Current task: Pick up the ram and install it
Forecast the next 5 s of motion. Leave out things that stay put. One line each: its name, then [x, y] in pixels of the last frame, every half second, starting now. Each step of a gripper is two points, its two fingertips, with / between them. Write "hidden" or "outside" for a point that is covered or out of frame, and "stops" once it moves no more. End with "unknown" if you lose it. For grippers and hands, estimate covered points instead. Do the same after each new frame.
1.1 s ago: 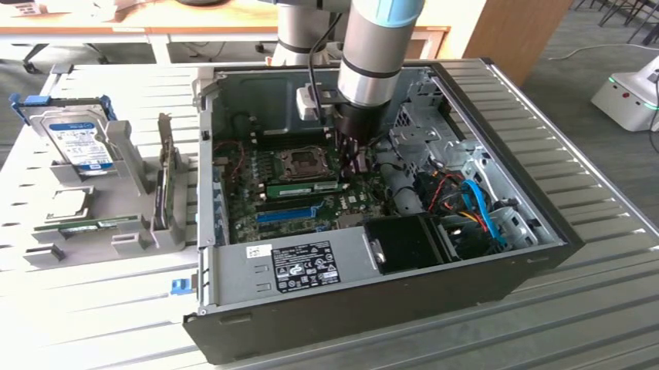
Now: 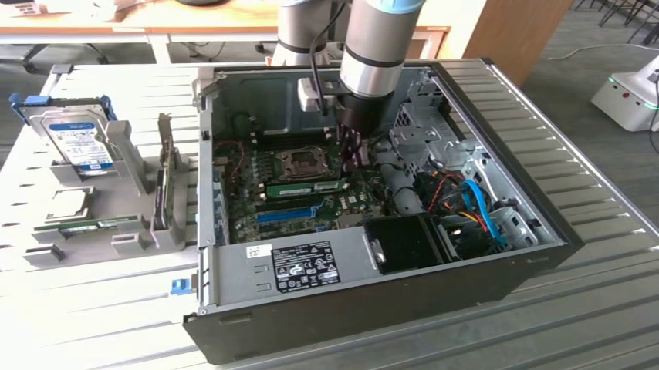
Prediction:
robot gripper: [346, 172]/[351, 171] [346, 171]/[351, 170] [347, 170]/[352, 169] [347, 170]/[352, 169] [342, 170]/[347, 169] [334, 171]/[339, 170] [327, 171]/[332, 170] [321, 172]/[326, 171] [314, 173]/[319, 172] [307, 174]/[312, 173] [300, 175]/[305, 174]

